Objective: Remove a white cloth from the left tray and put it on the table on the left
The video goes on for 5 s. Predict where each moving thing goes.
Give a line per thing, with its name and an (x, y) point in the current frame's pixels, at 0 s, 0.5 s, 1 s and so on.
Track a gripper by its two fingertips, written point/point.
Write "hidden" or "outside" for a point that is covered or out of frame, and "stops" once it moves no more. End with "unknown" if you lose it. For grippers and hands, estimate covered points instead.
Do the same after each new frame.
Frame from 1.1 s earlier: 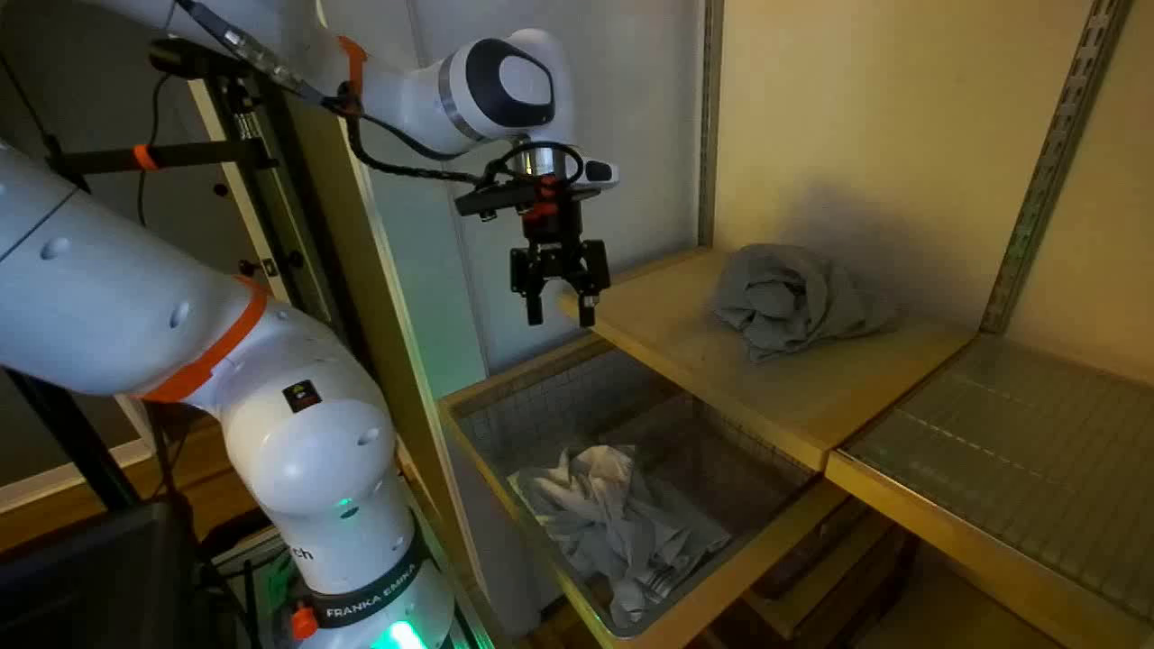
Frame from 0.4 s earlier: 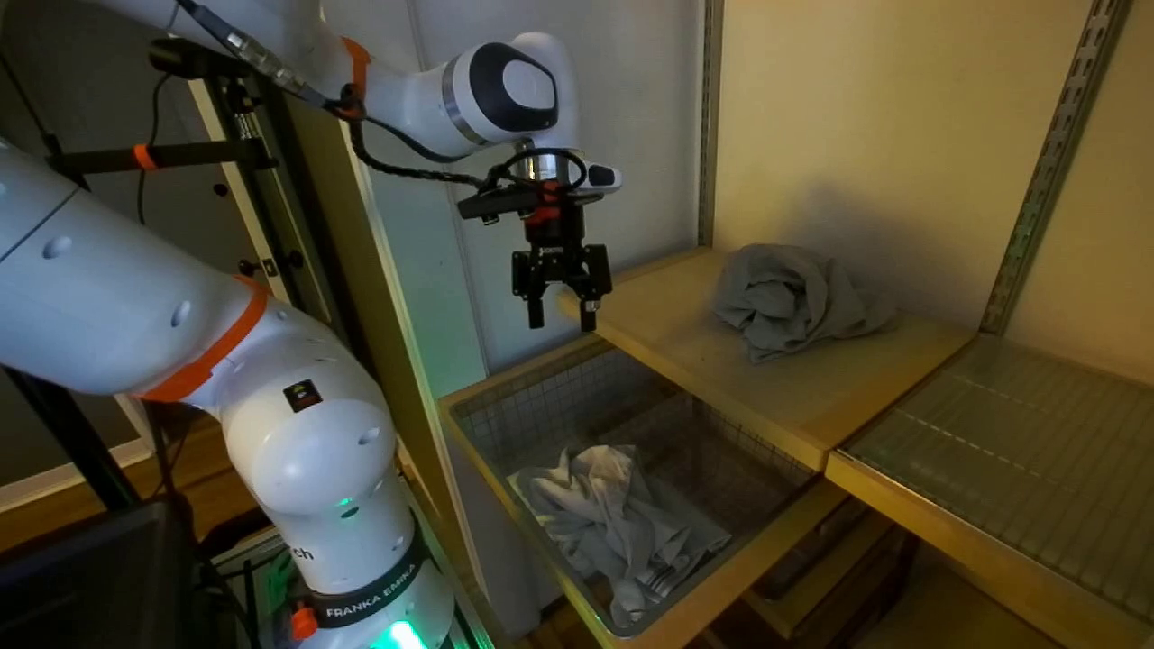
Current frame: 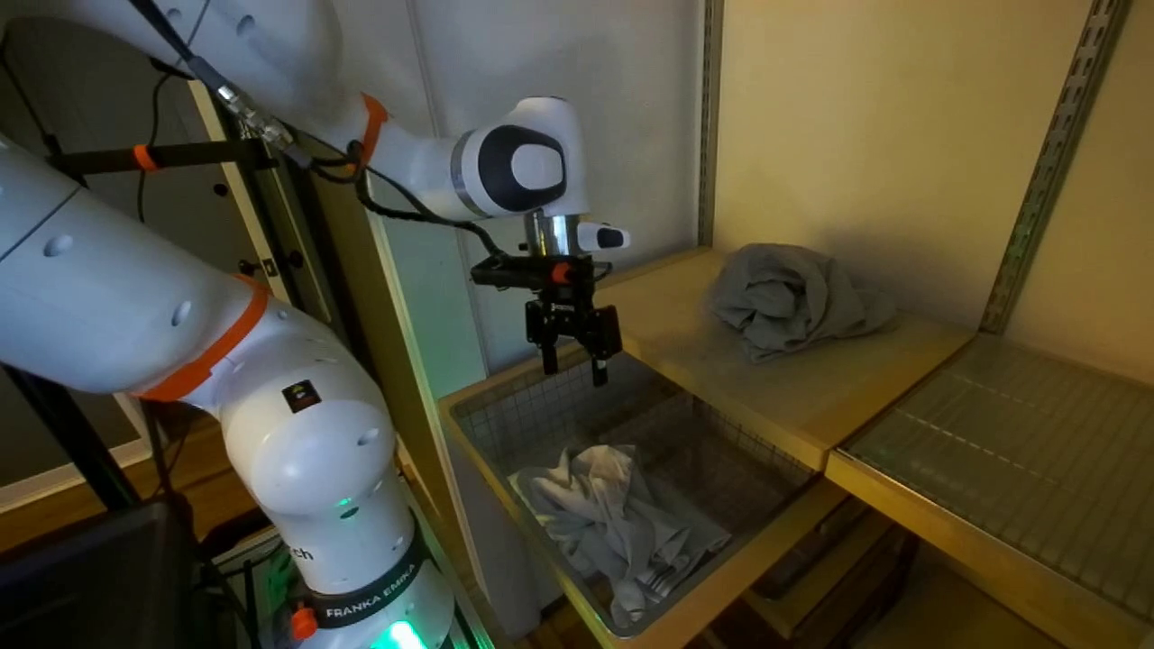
white cloth: (604, 505) (604, 505) (604, 505) (604, 505) (604, 505) (604, 505) (604, 507) (607, 500) (614, 477) (626, 438) (640, 394)
gripper: (601, 383)/(554, 374) (638, 399)/(594, 386) (644, 463)/(601, 443) (642, 508)/(599, 483) (643, 511)/(601, 486) (635, 519)/(599, 492) (617, 525)/(604, 515) (621, 499)/(619, 498) (652, 388)/(650, 387) (652, 321)/(651, 320) (658, 287)/(656, 286)

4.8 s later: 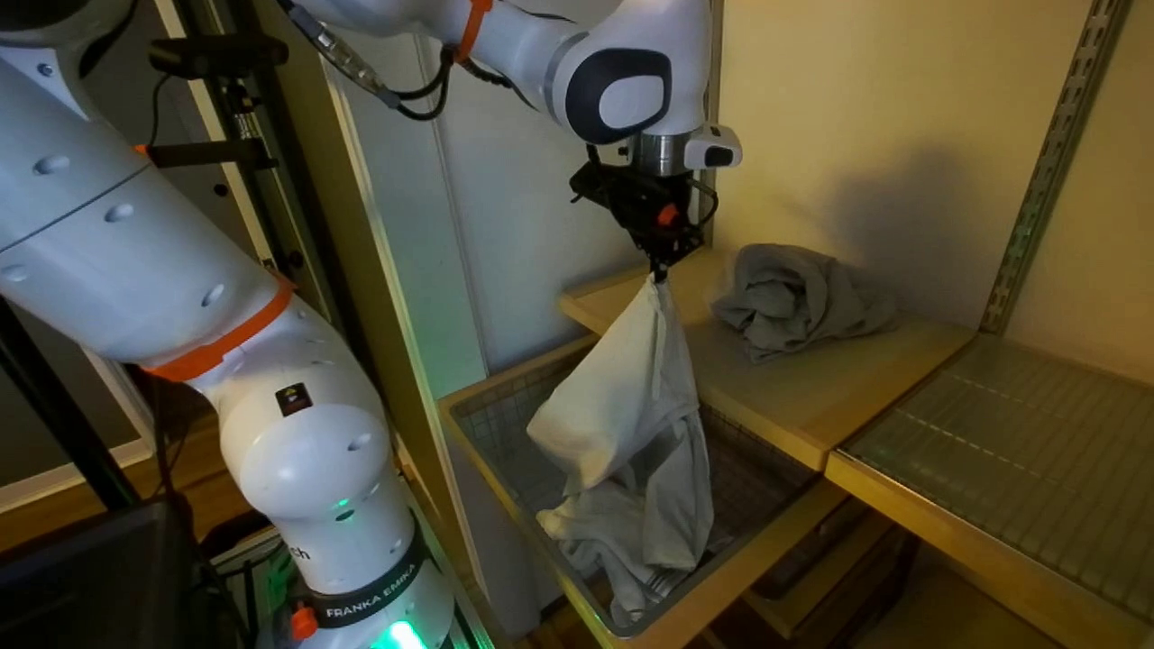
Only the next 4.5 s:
white cloth: (635, 411) (647, 369) (659, 327) (691, 245) (736, 188) (754, 199) (745, 235) (739, 259) stops
gripper: (659, 281)/(658, 280) (657, 288)/(656, 287) (677, 170)/(675, 170) (720, 25)/(719, 25) outside (758, 75)/(757, 75) (725, 189)/(724, 189) (700, 267)/(697, 266) (725, 217)/(694, 212) (745, 120)/(692, 127)

